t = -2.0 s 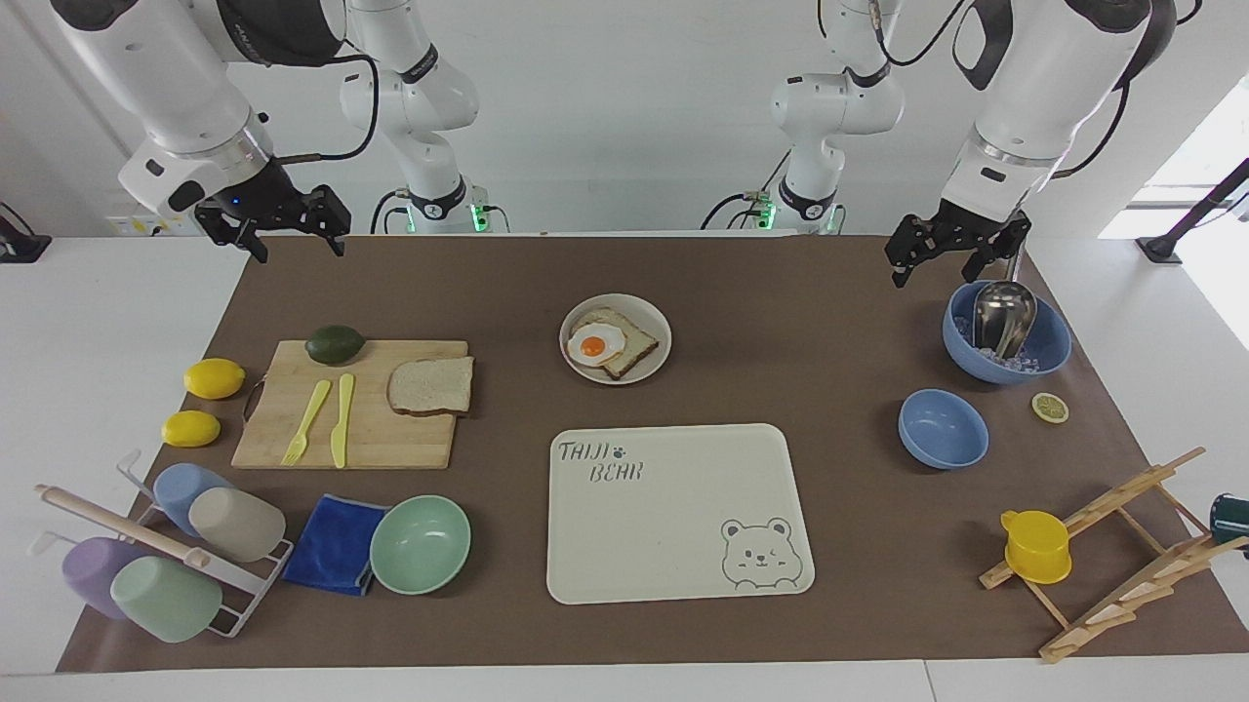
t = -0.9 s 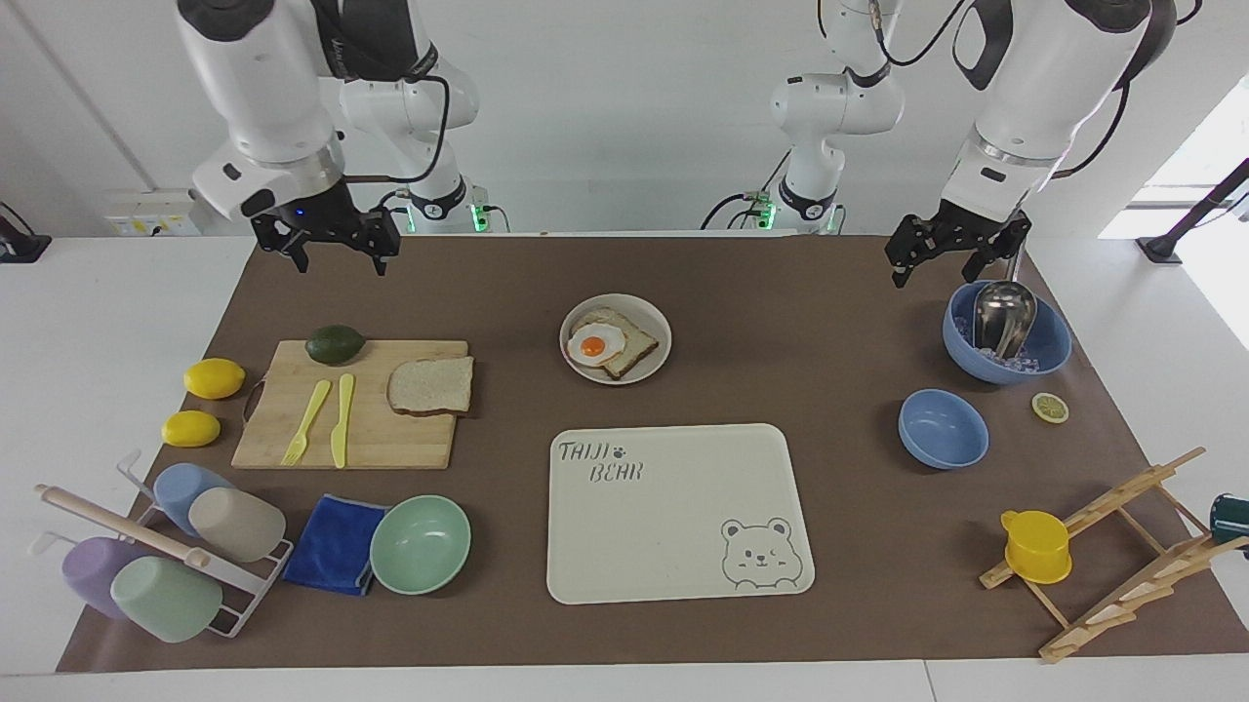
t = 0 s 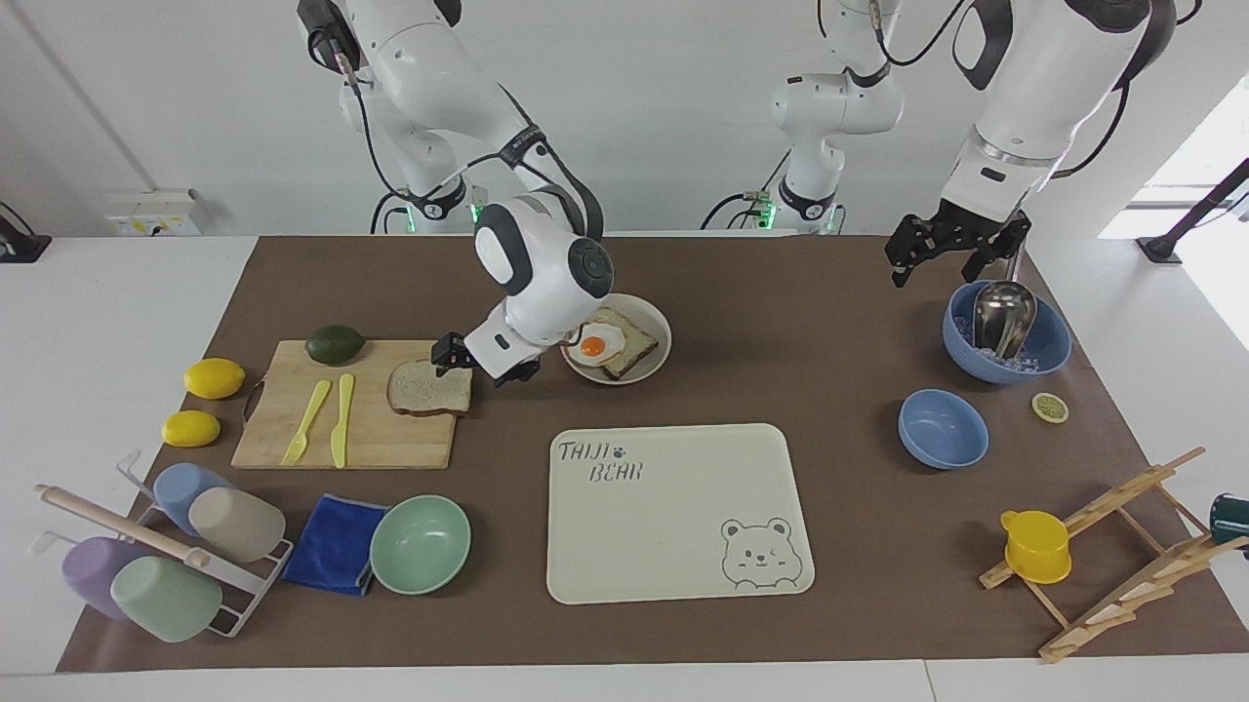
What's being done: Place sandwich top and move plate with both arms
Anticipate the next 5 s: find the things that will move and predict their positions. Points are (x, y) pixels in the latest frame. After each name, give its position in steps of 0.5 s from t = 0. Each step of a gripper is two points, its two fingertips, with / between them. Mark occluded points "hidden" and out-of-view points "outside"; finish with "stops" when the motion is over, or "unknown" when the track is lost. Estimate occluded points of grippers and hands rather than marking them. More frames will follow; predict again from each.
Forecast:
plain bread slice: (429, 386) (429, 386) (429, 386) (429, 386) (428, 387) (452, 380) (546, 349) (588, 339) (599, 337) stops
robot's right gripper: (440, 372)/(493, 383) (448, 380)/(497, 388) (445, 378)/(486, 384) (441, 379)/(479, 385) (445, 375)/(464, 378) (464, 368)/(472, 369) (558, 330)/(563, 331) (606, 323)/(611, 323) (618, 322)/(623, 322) (594, 326)/(637, 330) (536, 330)/(593, 340)

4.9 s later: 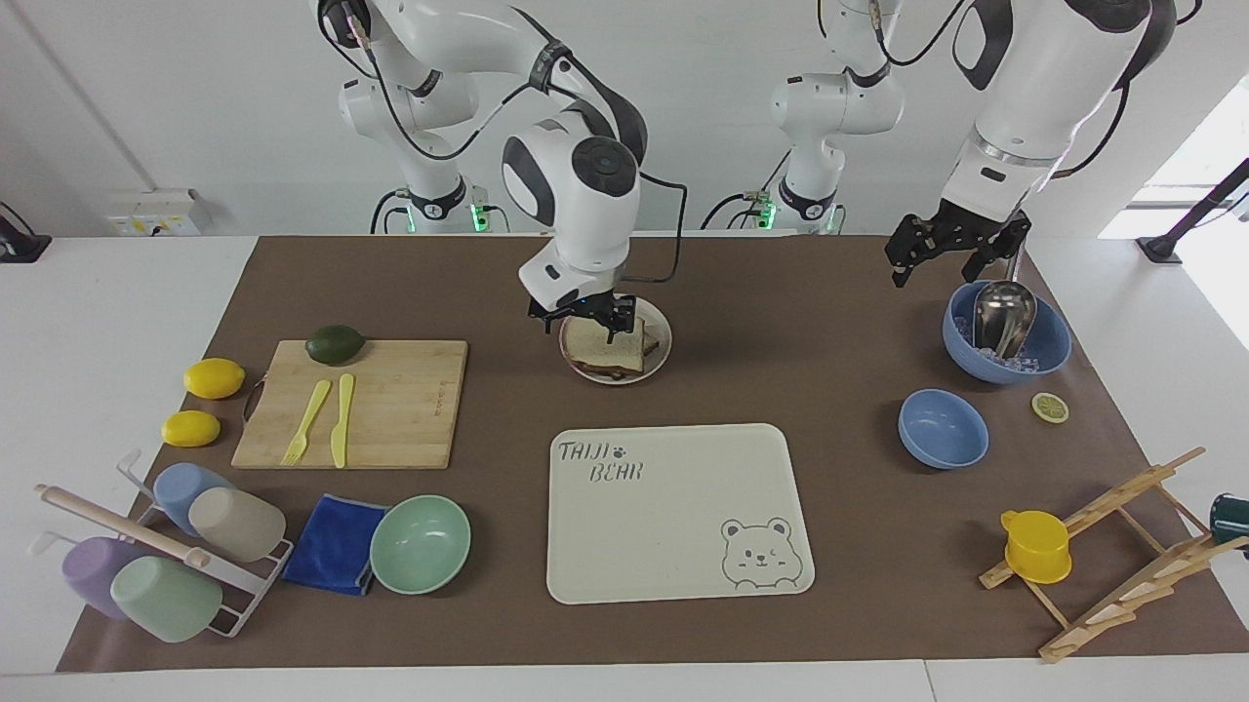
robot's left gripper: (902, 282)/(968, 276) (901, 282)/(967, 276) (893, 280)/(960, 275) (794, 314)/(853, 312) (695, 359)/(747, 359) (671, 354)/(719, 355) (662, 346)/(706, 348) (659, 343)/(690, 344) (665, 344)/(680, 345) (670, 342)/(671, 343) (677, 339)/(679, 339)
robot's right gripper: (549, 330)/(605, 340) (458, 341)/(518, 352) (347, 312)/(412, 319) (301, 286)/(368, 289) (290, 282)/(356, 286) (255, 271)/(320, 279) stops

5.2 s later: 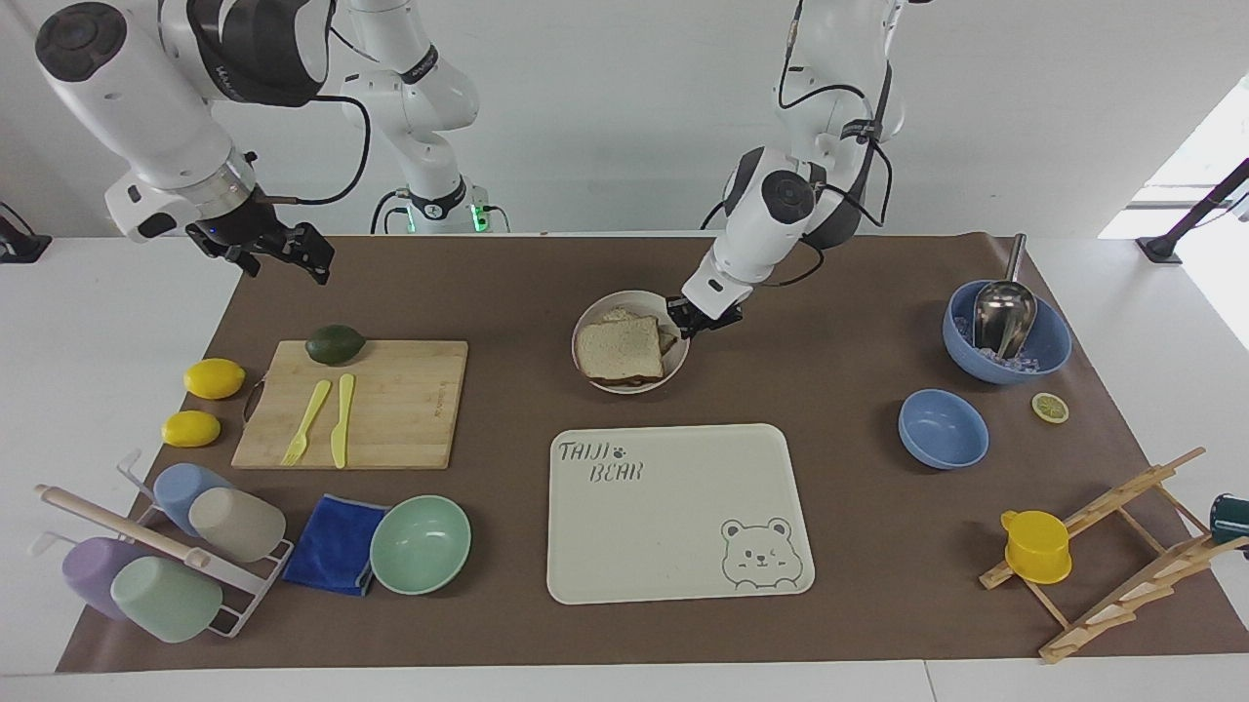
plain bread slice: (619, 349) (631, 367) (668, 430) (672, 501) (673, 519) stops
round white plate: (630, 341) (641, 359) (674, 416) (675, 488) (675, 507) stops
bread slice with fried egg: (628, 347) (639, 365) (673, 424) (673, 493) (673, 511) stops
robot's left gripper: (684, 337)/(686, 338) (698, 351)/(700, 352) (739, 407)/(741, 407) (741, 479)/(743, 479) (736, 492)/(738, 491) (729, 493)/(746, 491) (738, 494)/(789, 491) (818, 461)/(872, 455) (866, 409)/(927, 401) (896, 297)/(959, 288) (895, 269)/(958, 262)

